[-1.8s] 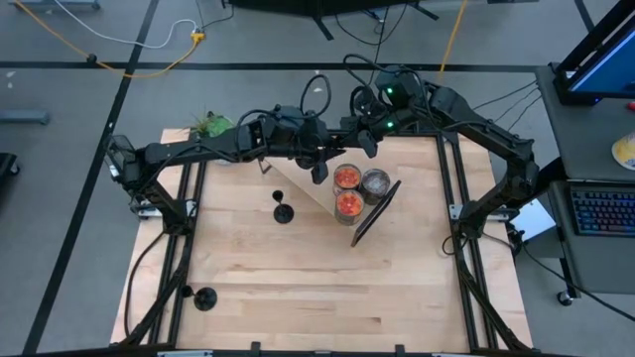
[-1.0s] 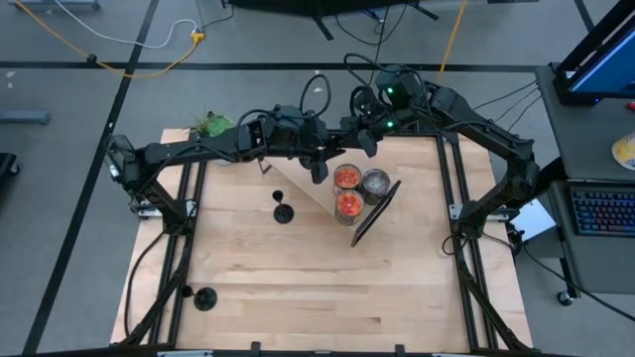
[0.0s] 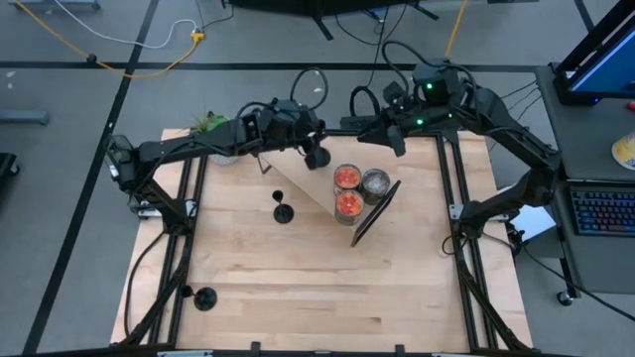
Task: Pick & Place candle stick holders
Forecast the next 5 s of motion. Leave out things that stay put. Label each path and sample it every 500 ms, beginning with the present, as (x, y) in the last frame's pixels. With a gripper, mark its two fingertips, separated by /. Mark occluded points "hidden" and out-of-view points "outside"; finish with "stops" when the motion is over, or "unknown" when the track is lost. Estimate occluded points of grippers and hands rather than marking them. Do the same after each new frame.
black candlestick holder: (319, 148) (301, 123) (299, 109) (301, 115) stops
robot's left gripper: (326, 126)/(329, 132) (308, 100)/(313, 105) (299, 89)/(304, 94) (300, 95)/(304, 100) (301, 104)/(305, 109) (300, 105)/(304, 110) (293, 110)/(303, 123) (278, 158)/(286, 173) (271, 176)/(280, 192) stops

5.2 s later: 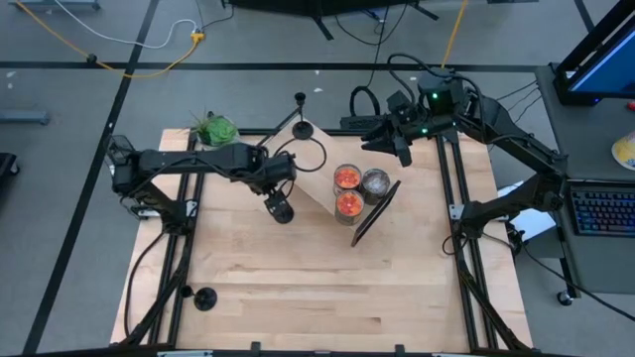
black candlestick holder: (283, 207) (283, 207) (275, 208) (266, 206) (274, 184) (285, 147) (279, 130) (277, 141) stops
robot's left gripper: (269, 182)/(278, 197) (276, 192)/(279, 197) (275, 199)/(276, 200) (249, 196)/(250, 197) (256, 167)/(256, 167) (269, 136)/(269, 137) (264, 121)/(264, 121) (263, 131)/(264, 132) (262, 129)/(263, 129) stops

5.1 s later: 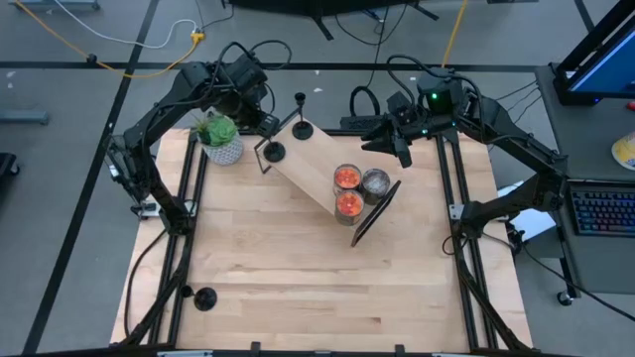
robot's left gripper: (261, 125)/(265, 127) (263, 112)/(266, 114) (251, 143)/(254, 146) (245, 208)/(248, 211) (207, 258)/(211, 260) (169, 281)/(173, 284) (176, 282)/(180, 285) (181, 284)/(185, 287) stops
robot's right gripper: (362, 146)/(362, 139) (362, 146)/(362, 139) (362, 146)/(362, 139) (362, 147)/(362, 139) (363, 148)/(363, 141) (364, 149)/(363, 142) (378, 149)/(378, 140) (404, 159)/(406, 150) (411, 171)/(412, 163) stops

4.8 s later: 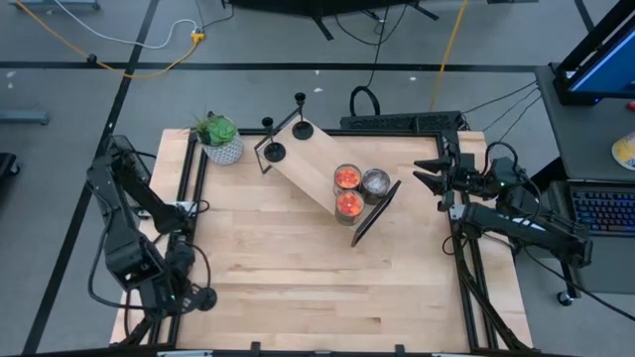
black candlestick holder: (200, 297) (200, 297) (200, 297) (199, 297) (219, 285) (247, 237) (274, 190) (302, 143) (298, 144) stops
robot's left gripper: (178, 289)/(182, 292) (180, 286)/(184, 289) (182, 285)/(186, 288) (185, 288)/(186, 288) (209, 276)/(209, 277) (248, 229)/(249, 230) (277, 170)/(277, 170) (289, 141)/(289, 141) (287, 136)/(288, 137) (292, 129)/(294, 131) (291, 127)/(294, 129)

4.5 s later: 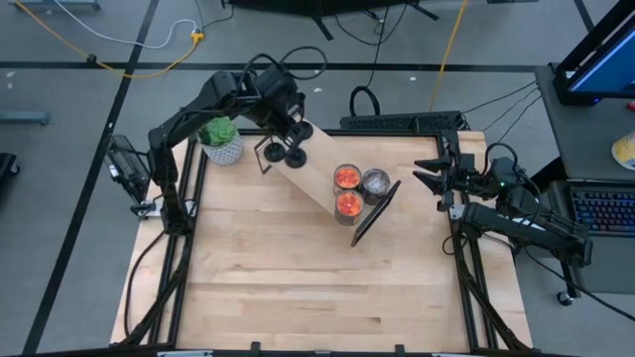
robot's left gripper: (292, 129)/(294, 131) (291, 127)/(294, 129) (283, 124)/(285, 126) (280, 176)/(282, 179) (282, 173)/(285, 175) (284, 169)/(287, 171) (288, 168)/(291, 170) (288, 166)/(291, 168) (291, 163)/(293, 165) (294, 162)/(297, 164) (285, 162)/(287, 164)

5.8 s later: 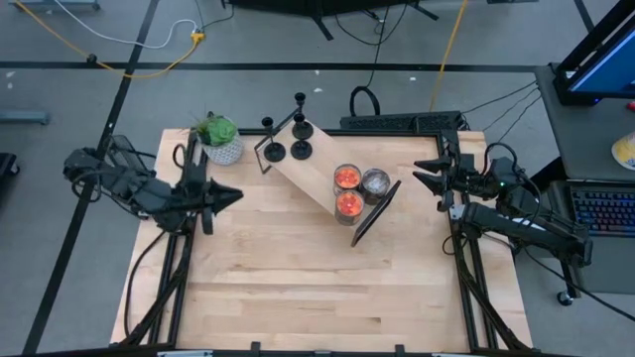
robot's left gripper: (244, 191)/(245, 194) (239, 208)/(239, 211) (236, 215)/(235, 218) (241, 233)/(240, 236) stops
robot's right gripper: (413, 171)/(414, 163) (413, 171)/(414, 163) (414, 194)/(412, 185) (411, 194)/(409, 185) (405, 172)/(407, 165) stops

